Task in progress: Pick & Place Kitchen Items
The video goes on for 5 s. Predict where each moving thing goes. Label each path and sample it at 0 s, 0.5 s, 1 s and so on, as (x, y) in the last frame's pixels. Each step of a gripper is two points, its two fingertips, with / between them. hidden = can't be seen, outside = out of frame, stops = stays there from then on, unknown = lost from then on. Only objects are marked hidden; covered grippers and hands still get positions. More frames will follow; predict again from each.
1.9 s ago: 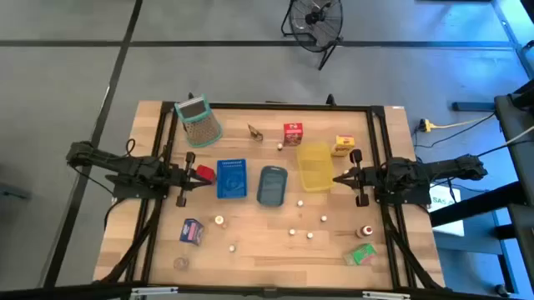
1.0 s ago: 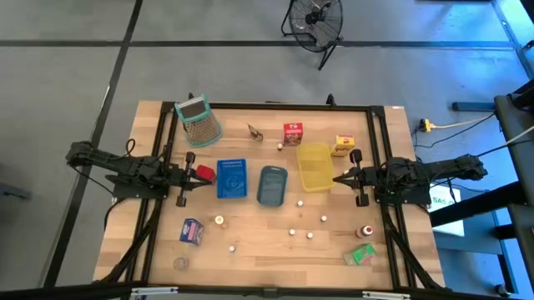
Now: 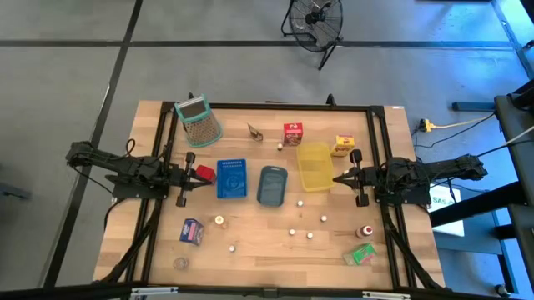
robot's left gripper: (212, 184)/(212, 184) (212, 184)/(212, 184) (212, 184)/(212, 184) (211, 182)/(211, 182) (211, 182)/(211, 182) (210, 180)/(210, 180) (208, 173)/(207, 178) (209, 159)/(210, 168) (207, 152)/(207, 162) (206, 155)/(206, 165) (205, 160)/(204, 169)
robot's right gripper: (333, 180)/(333, 180) (333, 180)/(333, 180) (333, 180)/(333, 180) (333, 179)/(333, 179) (338, 175)/(338, 175) (337, 172)/(337, 171) (334, 172)/(334, 163) (333, 171)/(333, 161) (338, 168)/(339, 157) (315, 176)/(315, 166) (308, 203)/(307, 193)

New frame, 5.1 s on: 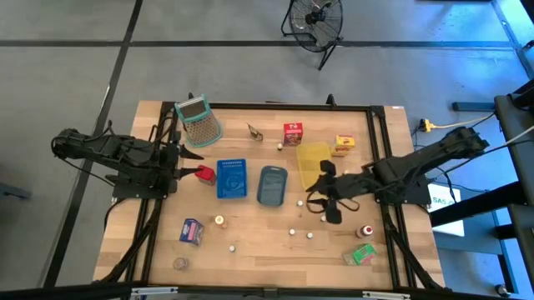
robot's right gripper: (307, 202)/(306, 192) (301, 207)/(302, 197) (301, 208)/(301, 200) (301, 207)/(302, 198) (300, 207)/(301, 198) (300, 205)/(301, 197) (299, 206)/(300, 199) (299, 207)/(300, 199) (299, 206)/(299, 200) (298, 205)/(298, 201) (294, 201)/(294, 196)

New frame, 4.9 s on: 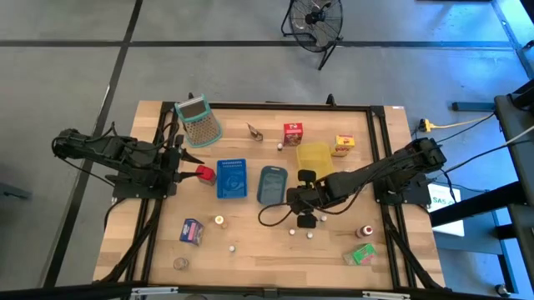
robot's right gripper: (295, 202)/(295, 198) (276, 180)/(276, 175) (268, 179)/(269, 175) (266, 178)/(267, 175) (270, 179)/(270, 175) (276, 182)/(277, 178) stops

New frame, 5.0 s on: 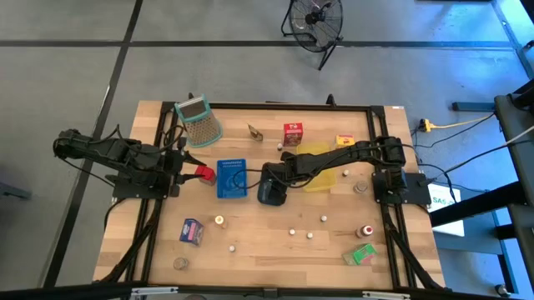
robot's right gripper: (275, 183)/(277, 176) (273, 180)/(276, 172) (267, 180)/(269, 172) (281, 188)/(283, 179) (299, 188)/(302, 179) (279, 202)/(281, 191) (272, 207)/(275, 188) (260, 210)/(263, 189) (250, 214)/(251, 192) (249, 212)/(250, 190) (292, 198)/(299, 180)

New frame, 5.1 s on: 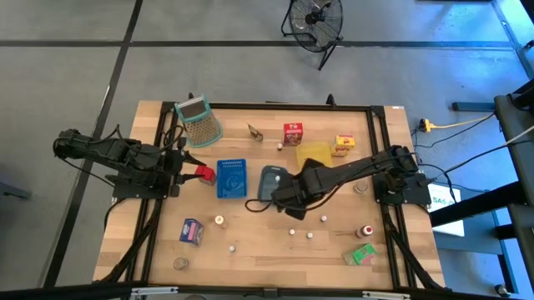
robot's right gripper: (298, 197)/(305, 179) (310, 203)/(314, 184) (320, 186)/(327, 165) (326, 180)/(335, 162) (316, 184)/(325, 166) (333, 170)/(346, 157) (342, 172)/(353, 159) (359, 165)/(372, 156) (352, 175)/(364, 166) (345, 173)/(355, 163) (345, 173)/(357, 163)

